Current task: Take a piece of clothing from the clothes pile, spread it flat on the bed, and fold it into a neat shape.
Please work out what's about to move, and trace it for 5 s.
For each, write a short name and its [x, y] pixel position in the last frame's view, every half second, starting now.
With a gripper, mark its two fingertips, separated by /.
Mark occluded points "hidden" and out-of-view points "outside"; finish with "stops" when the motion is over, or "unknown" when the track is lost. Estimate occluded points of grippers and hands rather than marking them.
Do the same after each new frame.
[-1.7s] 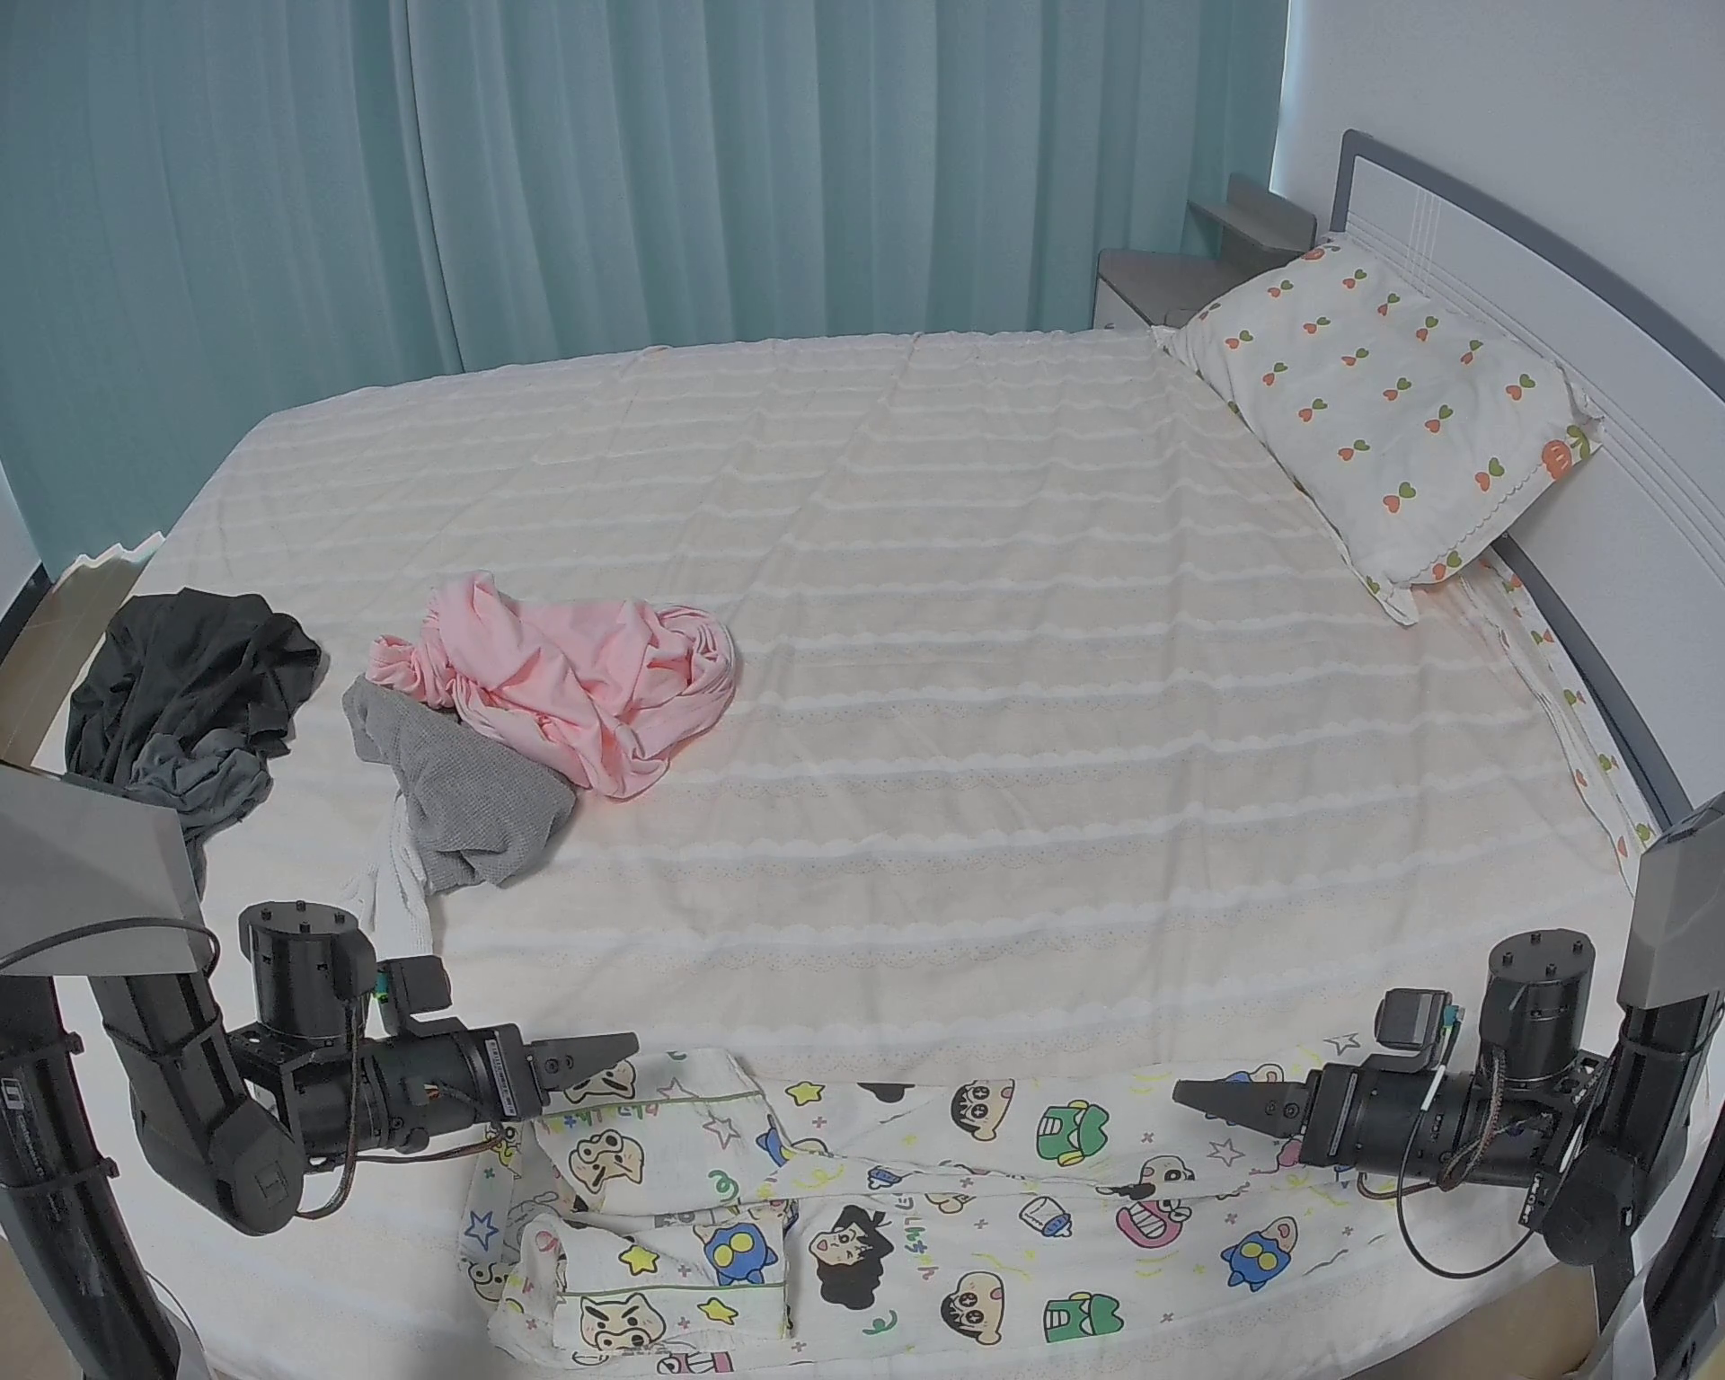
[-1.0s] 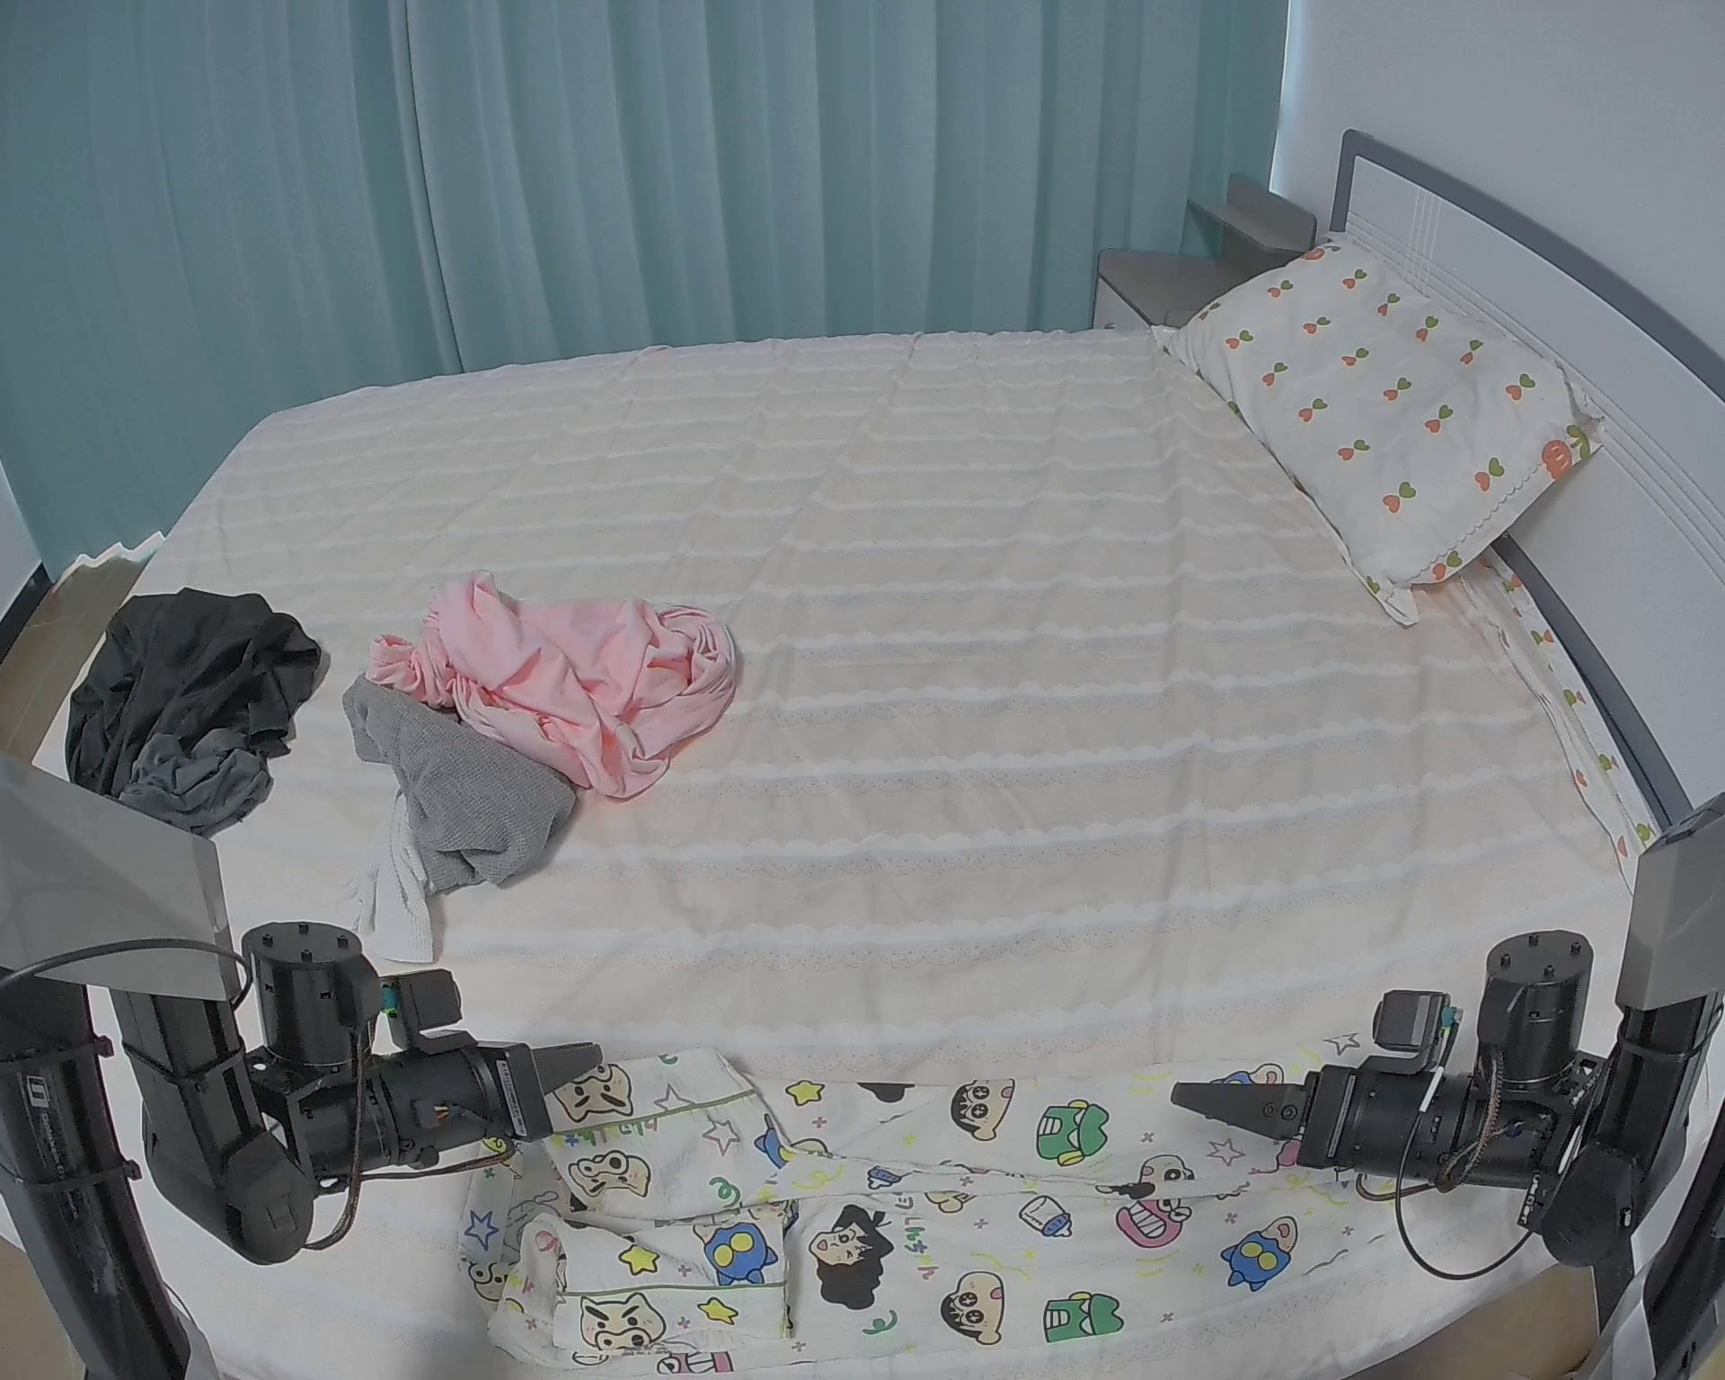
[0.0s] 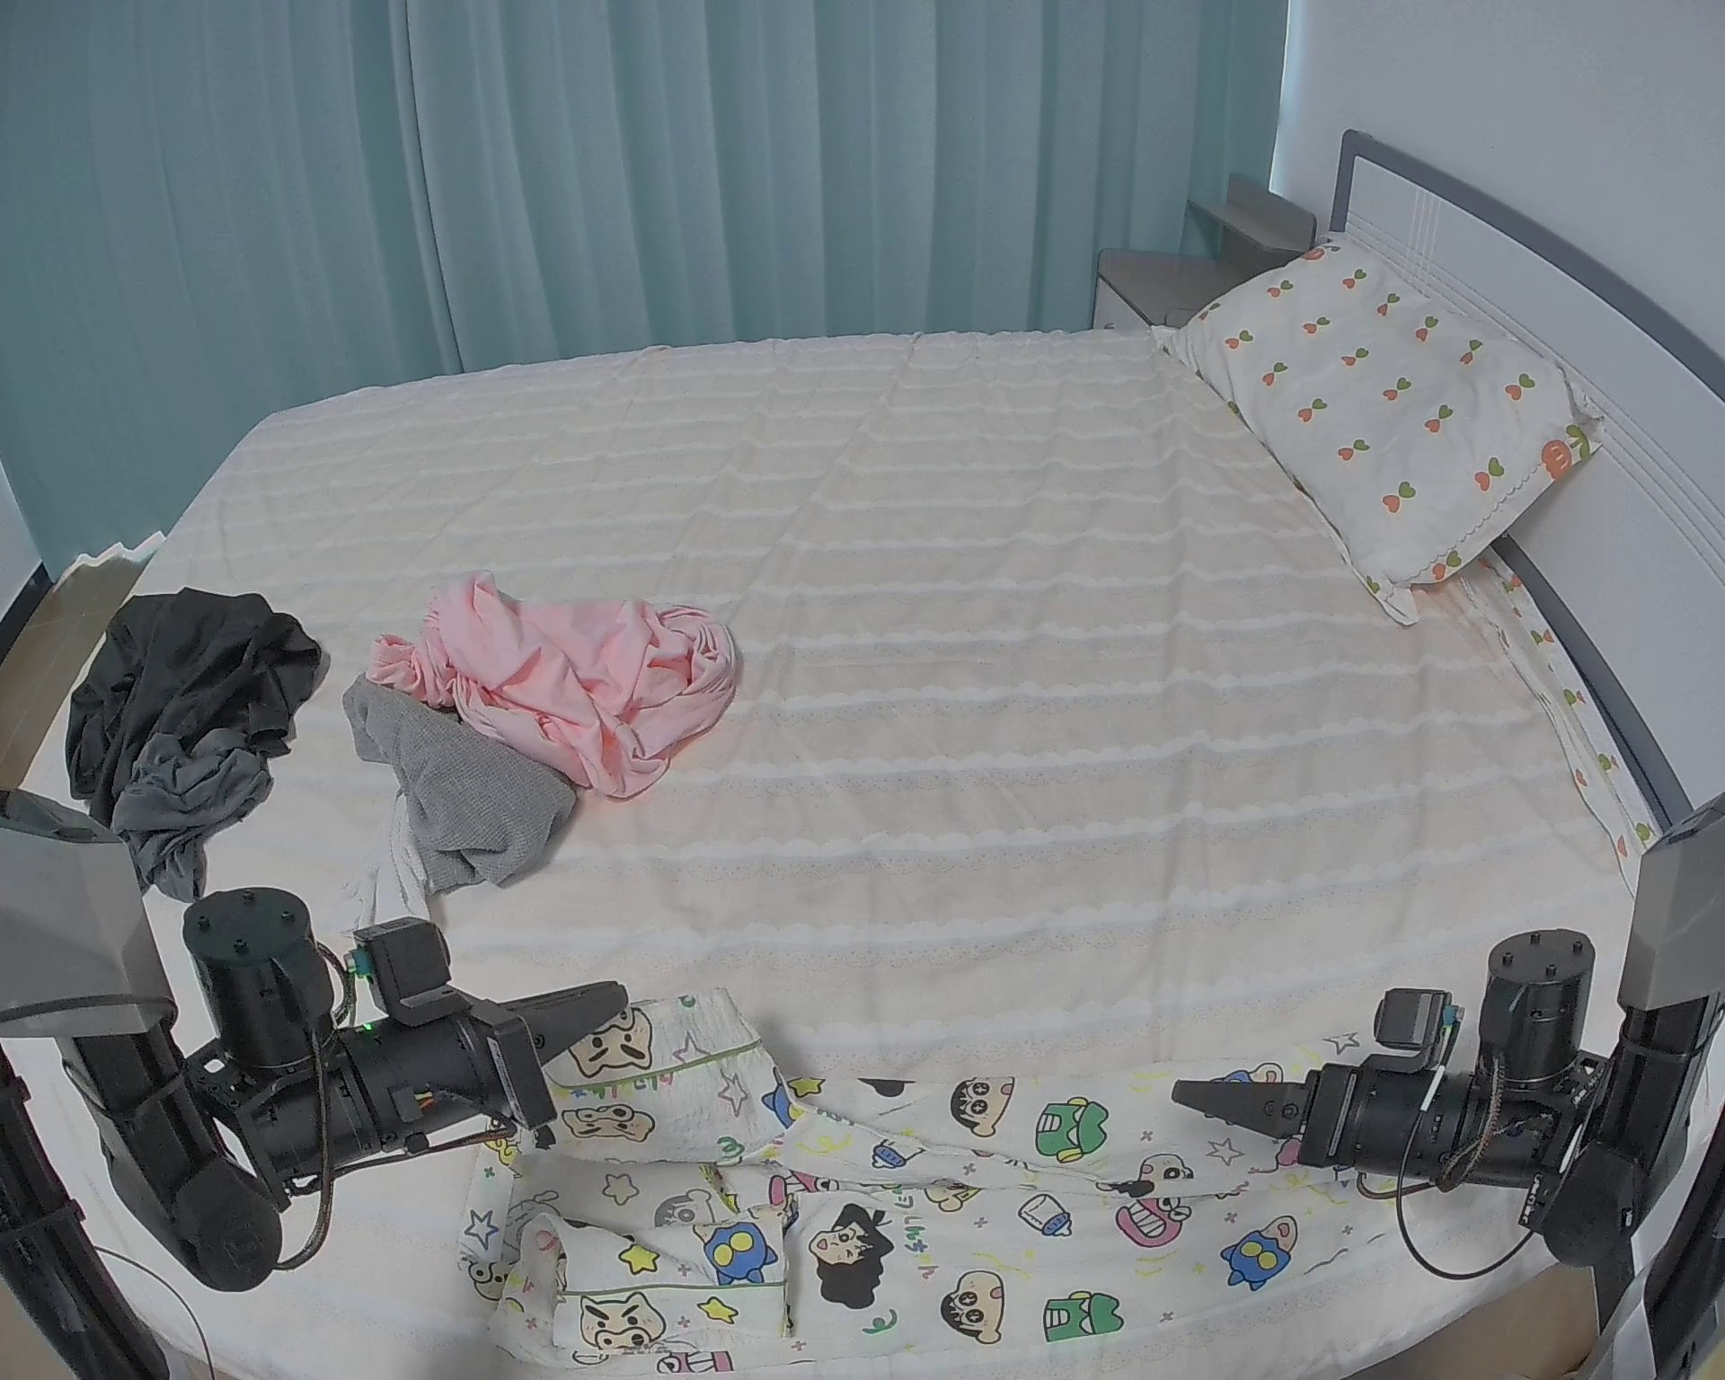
robot's left gripper: [611, 986]/[616, 987] [601, 1007]/[606, 1008] [601, 1027]/[605, 1027] [547, 1033]/[637, 1031] [492, 943]/[586, 912] [620, 1039]/[716, 999] [617, 1098]/[713, 1059] [608, 1038]/[705, 996] [703, 1146]/[824, 1135] [705, 1225]/[828, 1225] [589, 1105]/[694, 1073]
robot's right gripper: [1180, 1088]/[1246, 1096] [1179, 1088]/[1246, 1096] [1178, 1091]/[1245, 1098] [1174, 1094]/[1242, 1101] [1174, 1095]/[1242, 1101] [1169, 1102]/[1240, 1108] [1167, 1105]/[1239, 1110] [1167, 1105]/[1239, 1111] [1167, 1104]/[1239, 1110] [1168, 1103]/[1240, 1109] [1230, 1085]/[1303, 1096]

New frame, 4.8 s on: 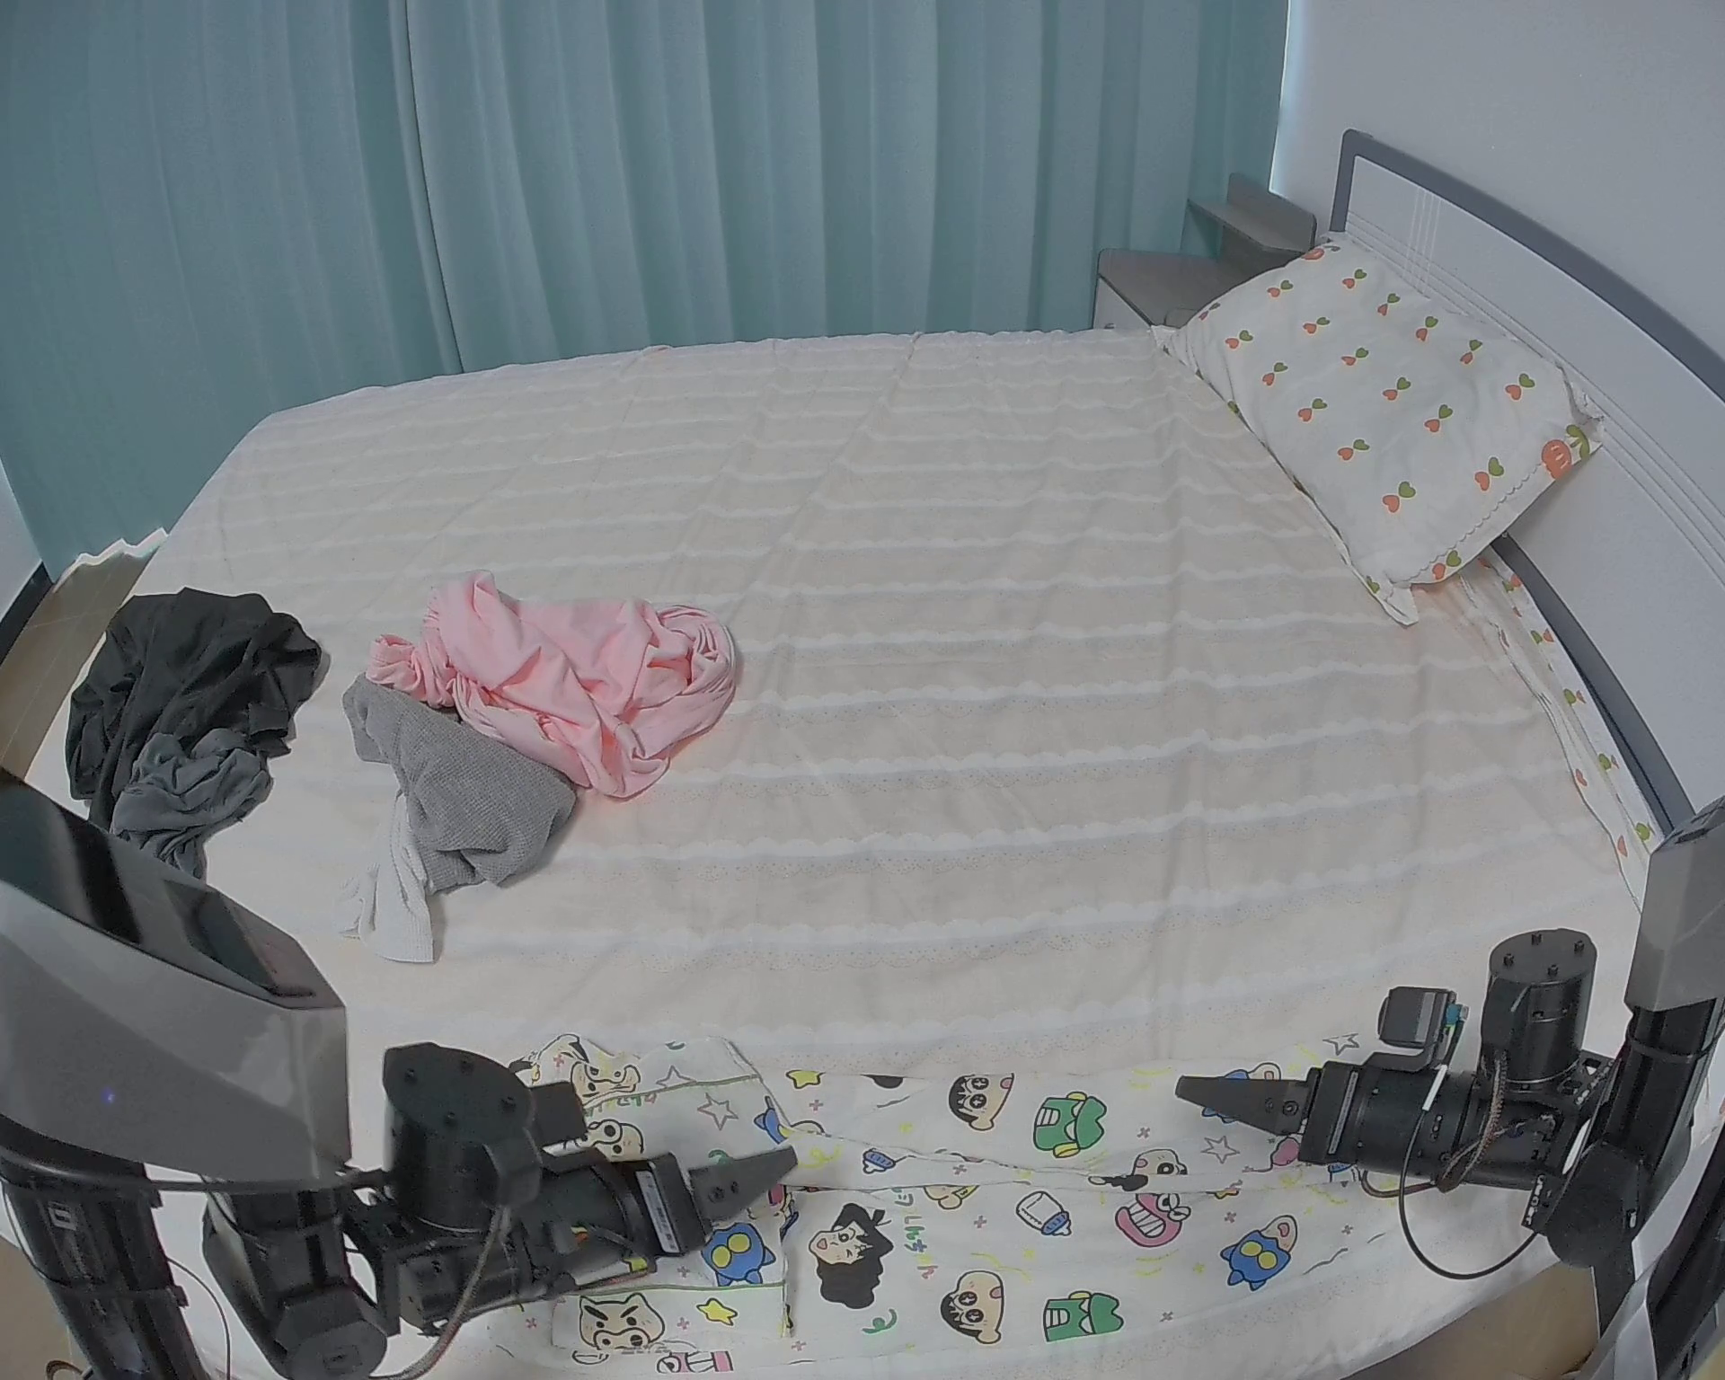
white cartoon print shirt: [889, 1202] [897, 1178] [904, 1154] [911, 1129] [912, 1129] [913, 1129] [914, 1129] [975, 1116] [1046, 1100] [1128, 1080] [1110, 1087]
robot's left gripper: [656, 1154]/[772, 1138] [553, 1069]/[643, 1016] [550, 1068]/[638, 1011] [557, 1073]/[647, 1017] stops
robot's right gripper: [1192, 1077]/[1261, 1086] [1285, 1072]/[1357, 1082] [1327, 1082]/[1402, 1076] [1306, 1079]/[1380, 1070] [1290, 1079]/[1355, 1076] [1275, 1075]/[1327, 1074] [1317, 1076]/[1320, 1076] [1389, 1033]/[1391, 1034] [1473, 977]/[1475, 978] [1563, 922]/[1564, 925] [1509, 921]/[1509, 923]

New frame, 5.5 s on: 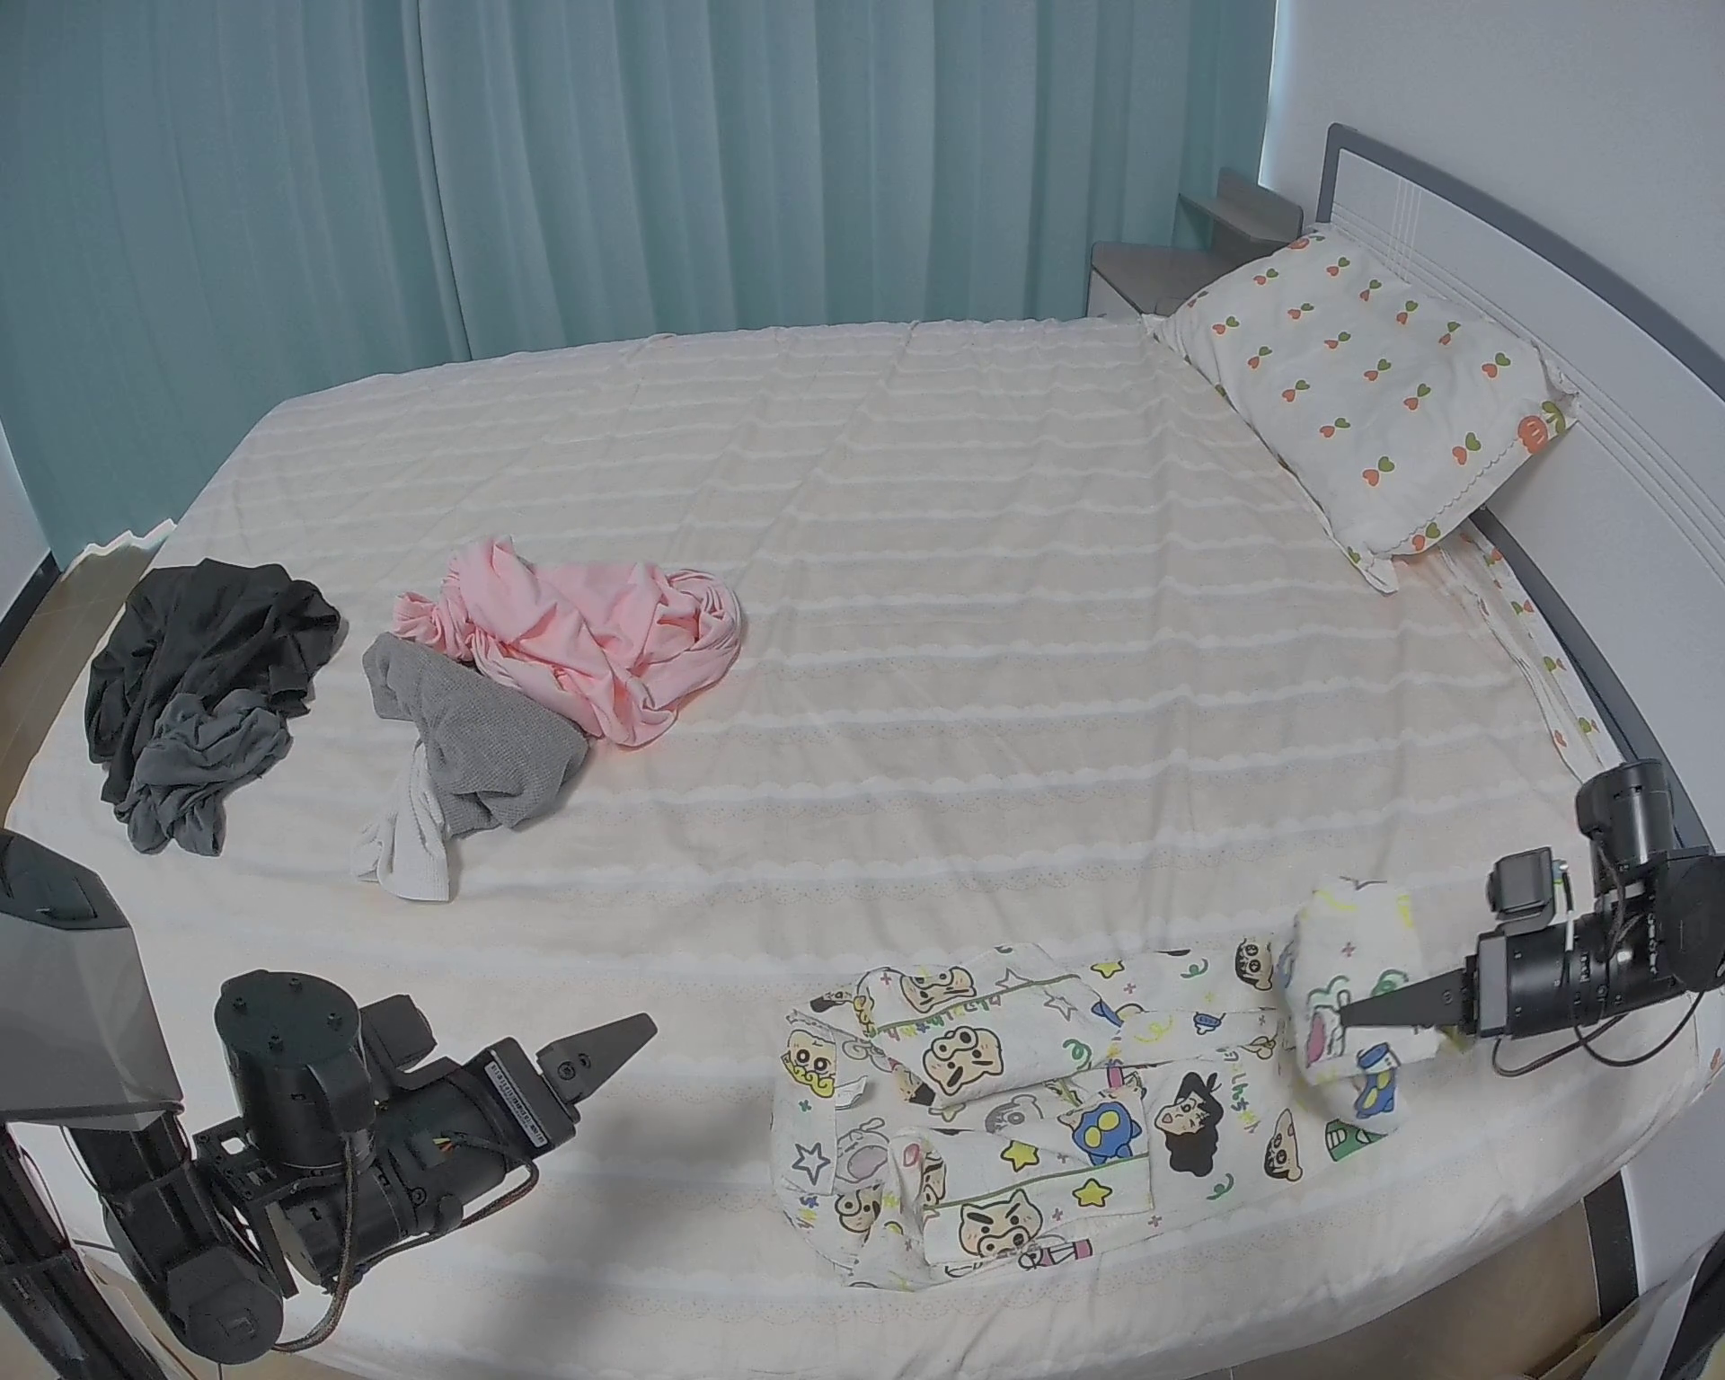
white cartoon print shirt: [1092, 1094] [1064, 1101] [1036, 1107] [1008, 1113] [1000, 1115] [997, 1116] [997, 1116] [997, 1116] [997, 1116] [997, 1142] [998, 1160]
robot's right gripper: [1327, 1026]/[1329, 1027] [1135, 1073]/[1139, 1073] [983, 1079]/[988, 1079] [886, 1070]/[898, 1072] [809, 1051]/[934, 1067] [825, 1120]/[949, 1124] [742, 1254]/[874, 1234] [737, 1289]/[871, 1265] [768, 1036]/[903, 1047] [811, 940]/[943, 961] [830, 1024]/[958, 1004]

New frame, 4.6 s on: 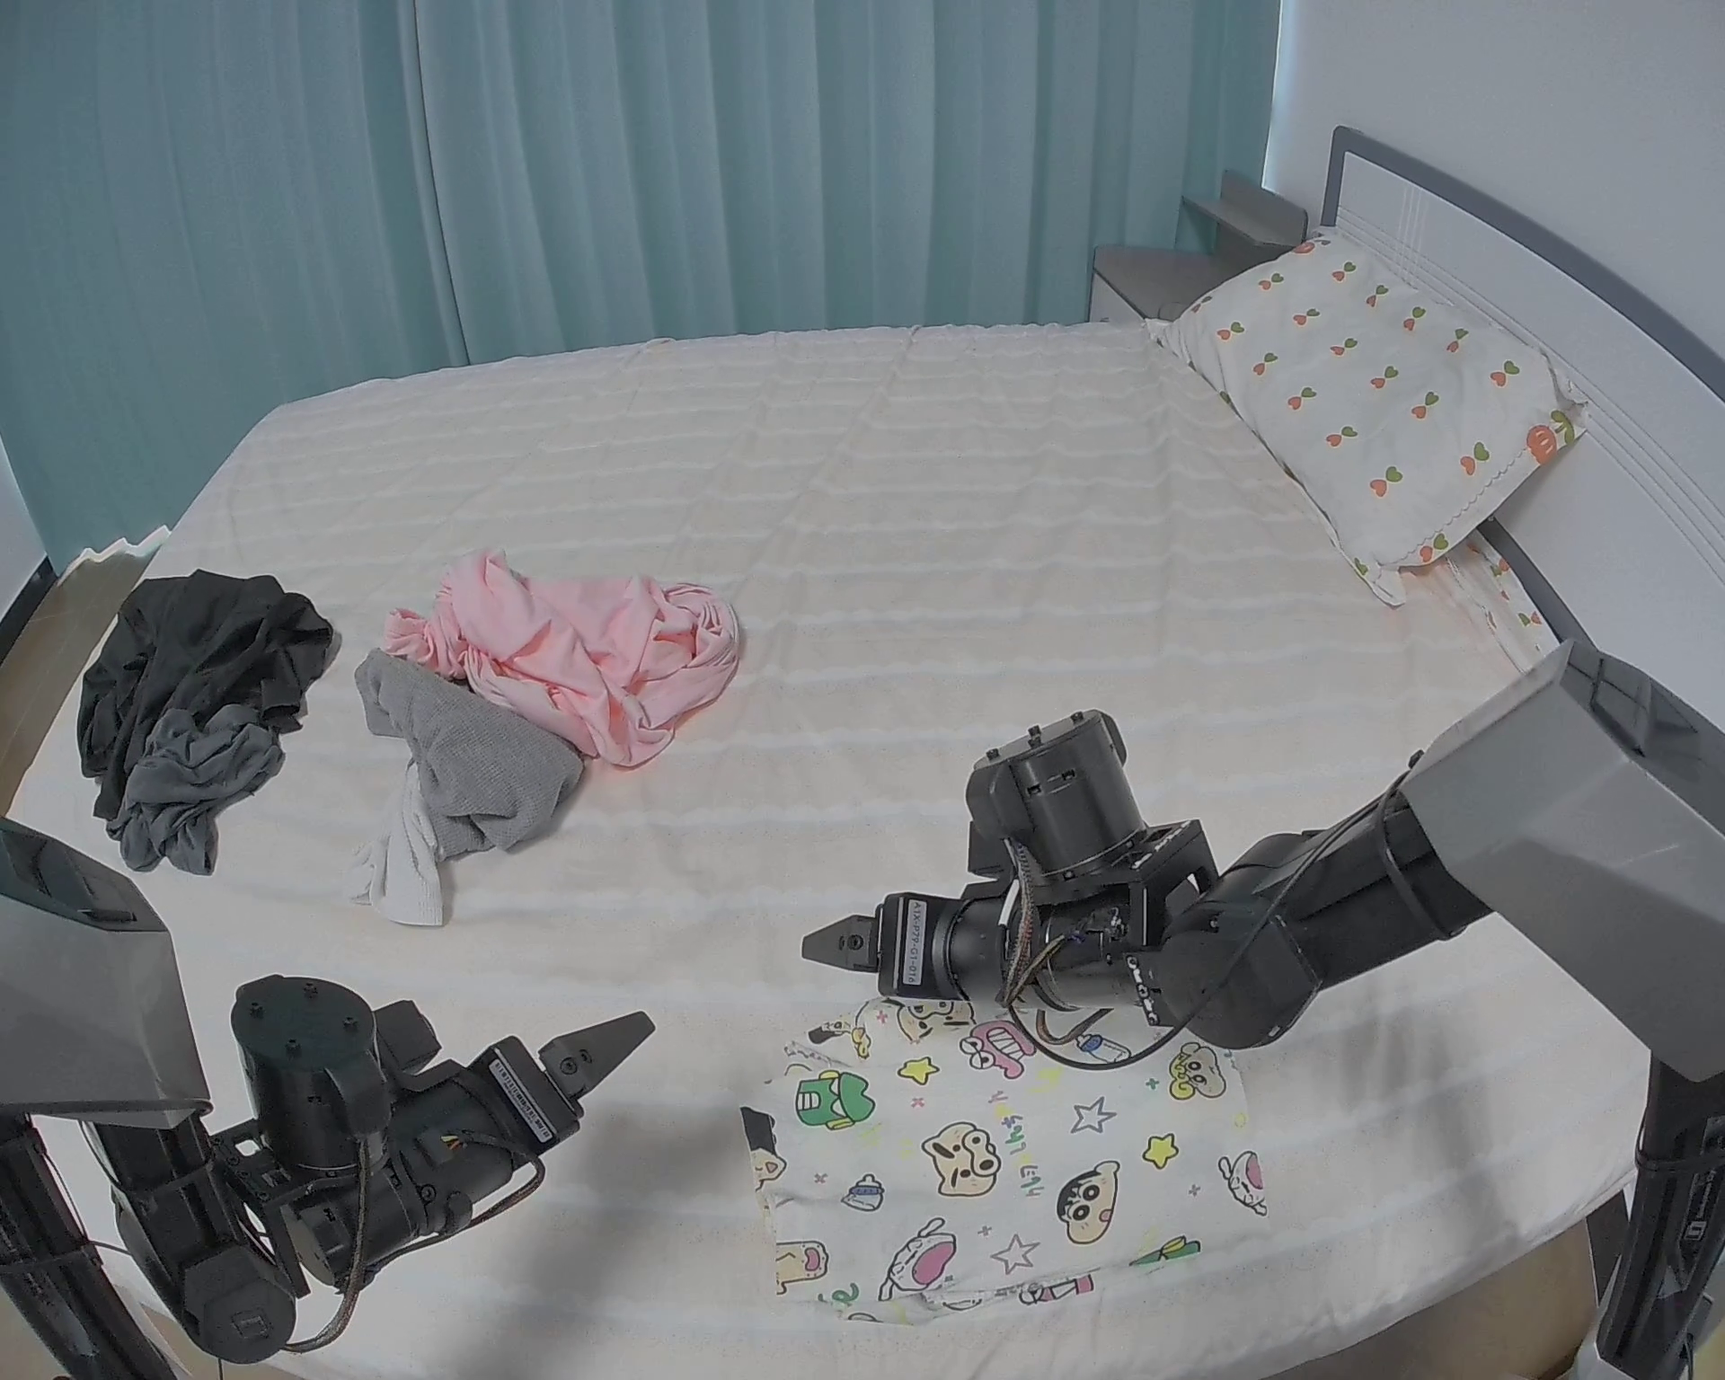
white cartoon print shirt: [997, 1148] [998, 1163] [999, 1177] [1000, 1191] stops
robot's right gripper: [817, 949]/[948, 961] [827, 1044]/[955, 1019] [846, 1066]/[919, 1049] [879, 1038]/[884, 1037] [849, 979]/[855, 978] [833, 1054]/[839, 1053] [800, 1096]/[831, 1087] [744, 1121]/[874, 1074] [761, 1141]/[882, 1092] [760, 1131]/[880, 1086] [757, 1172]/[875, 1121]

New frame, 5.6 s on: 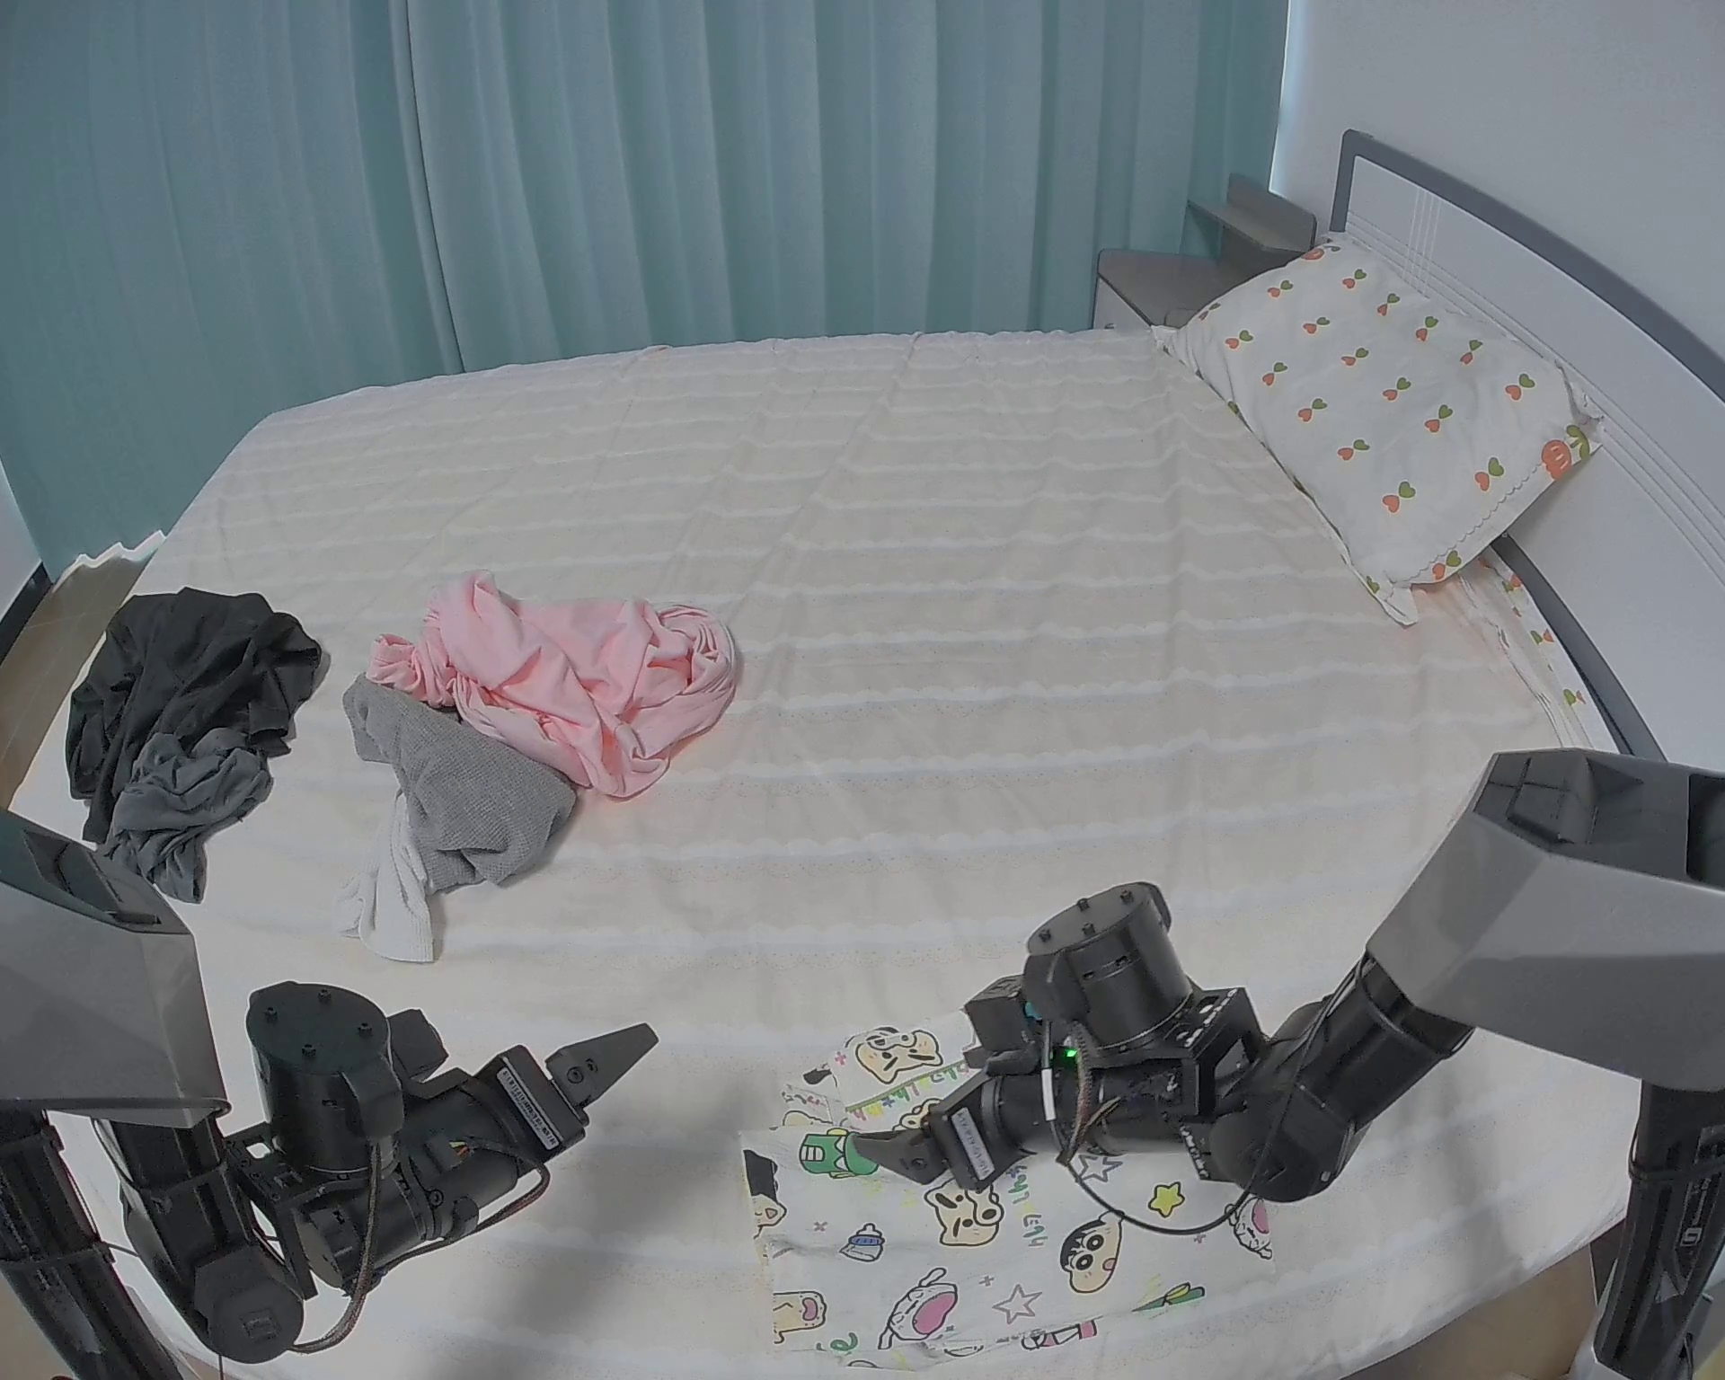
white cartoon print shirt: [1003, 1191] [1003, 1191] [1002, 1191] [1000, 1191] [995, 1189] [998, 1191] [999, 1184] [996, 1166] [994, 1154] [993, 1145] [991, 1138]
robot's left gripper: [558, 1098]/[646, 1035] [558, 1098]/[646, 1035] [558, 1099]/[646, 1036] [558, 1098]/[646, 1036] [558, 1097]/[646, 1034] [558, 1096]/[646, 1033] [559, 1097]/[647, 1034] [567, 1102]/[654, 1037] [676, 1175]/[784, 1135] [719, 1195]/[834, 1170] [775, 1152]/[888, 1122]
robot's right gripper: [874, 1134]/[980, 1055] [922, 1152]/[1009, 1066] [975, 1123]/[978, 1119] [964, 1098]/[968, 1095] [953, 1083]/[957, 1081] [937, 1104]/[992, 1089] [1078, 1058]/[1164, 1061] [1195, 1121]/[1273, 1112] [1172, 1136]/[1250, 1122] [1146, 1136]/[1223, 1128] [1105, 1126]/[1181, 1127]

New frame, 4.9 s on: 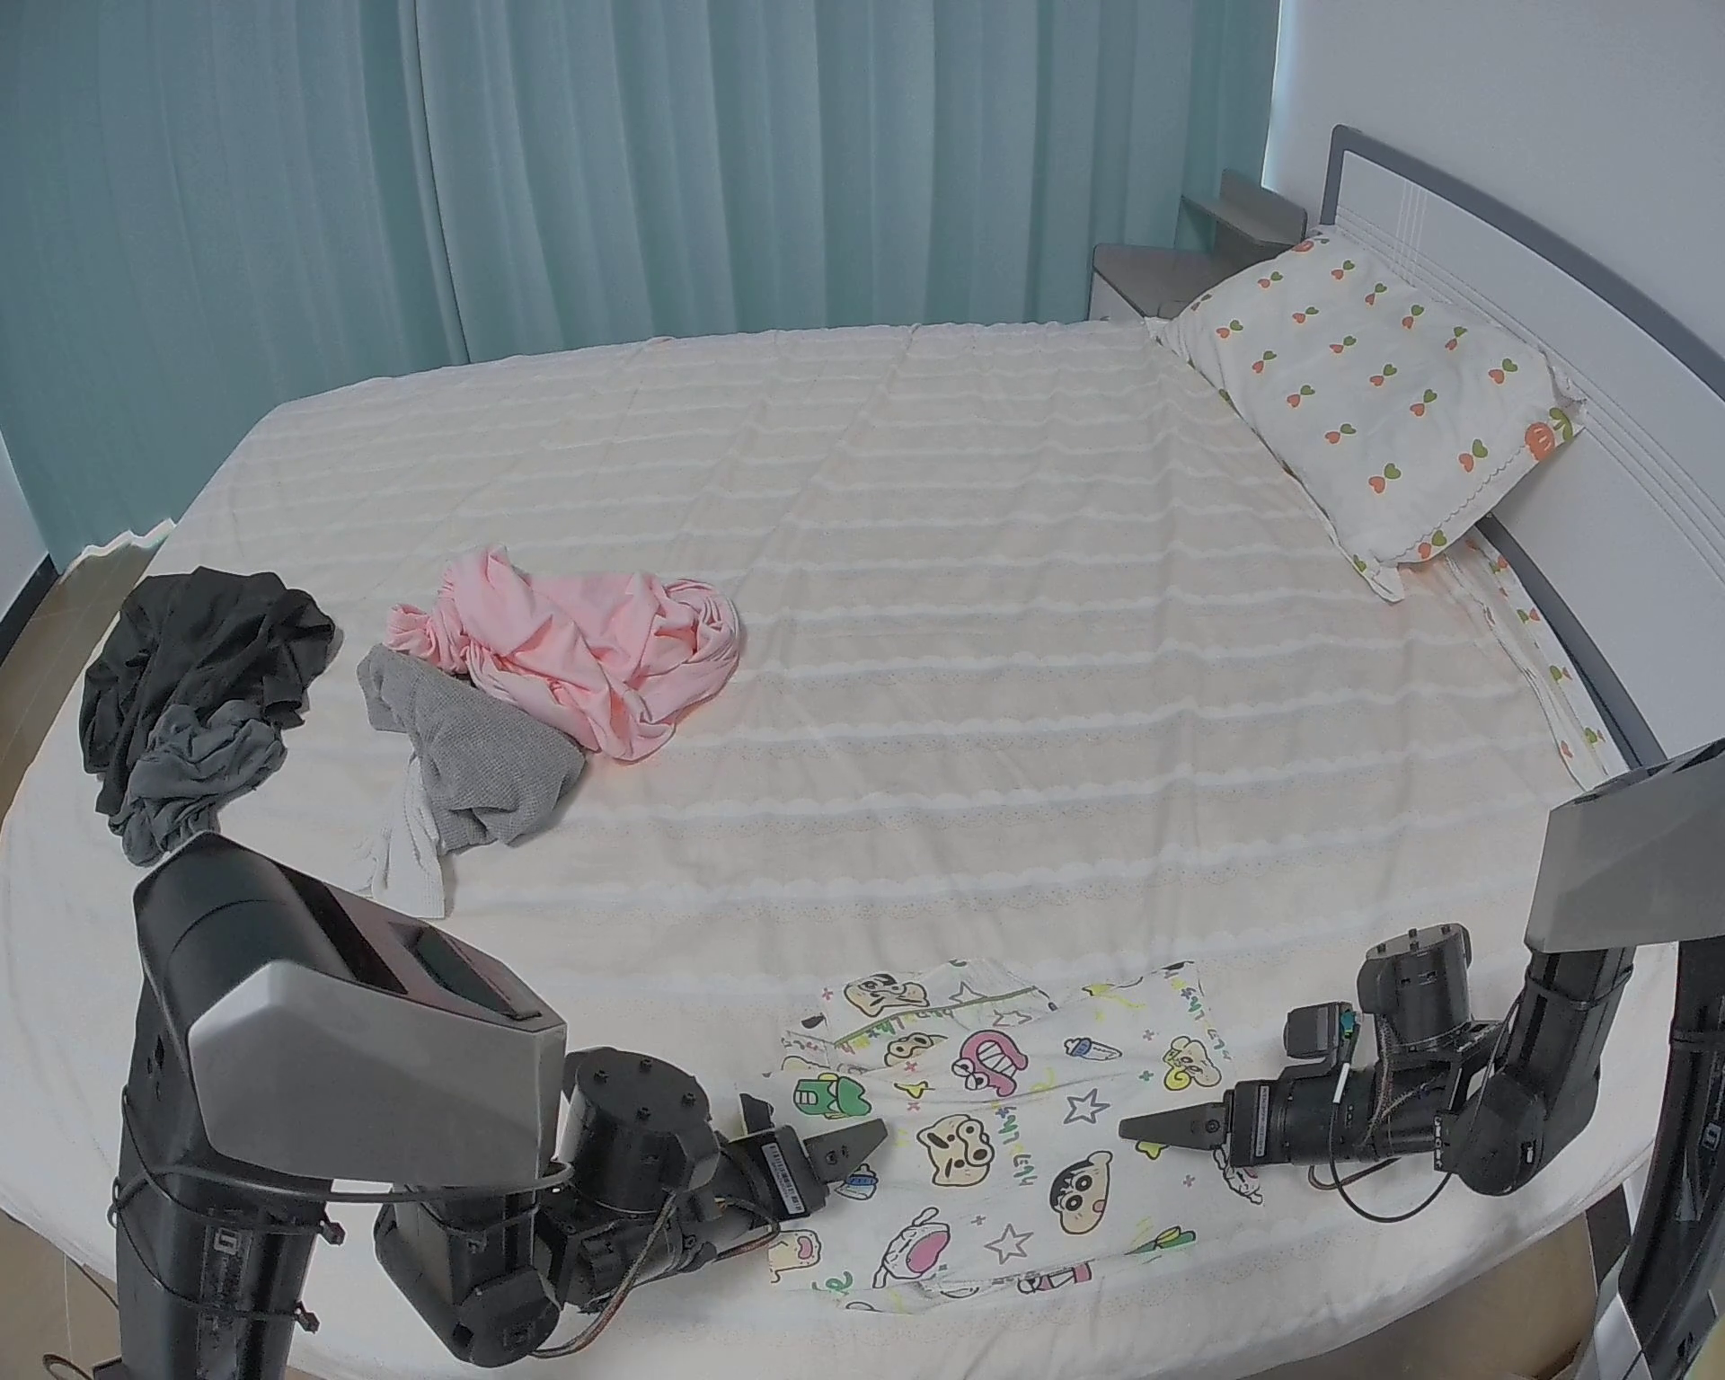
white cartoon print shirt: [992, 1137] [985, 1139] [973, 1139] [956, 1136] [938, 1136] [927, 1141] [931, 1152] stops
robot's left gripper: [766, 1152]/[879, 1122] [852, 1154]/[872, 1149] [842, 1136]/[851, 1134] [810, 1121]/[819, 1119] [786, 1126]/[794, 1124] [773, 1126]/[782, 1124] [738, 1153]/[811, 1134] [656, 1234]/[784, 1220] [584, 1129]/[706, 1098] [313, 915]/[428, 854] outside/[77, 801]
robot's right gripper: [1119, 1125]/[1195, 1124] [1094, 1144]/[1148, 1144] [1097, 1143]/[1102, 1143] [1088, 1136]/[1094, 1136] [1066, 1144]/[1072, 1143] [1057, 1151]/[1063, 1150] [1056, 1166]/[1078, 1163] [1095, 1224]/[1193, 1202] [1194, 1092]/[1286, 1087] [1384, 942]/[1460, 945] [1543, 1070]/[1621, 1029]

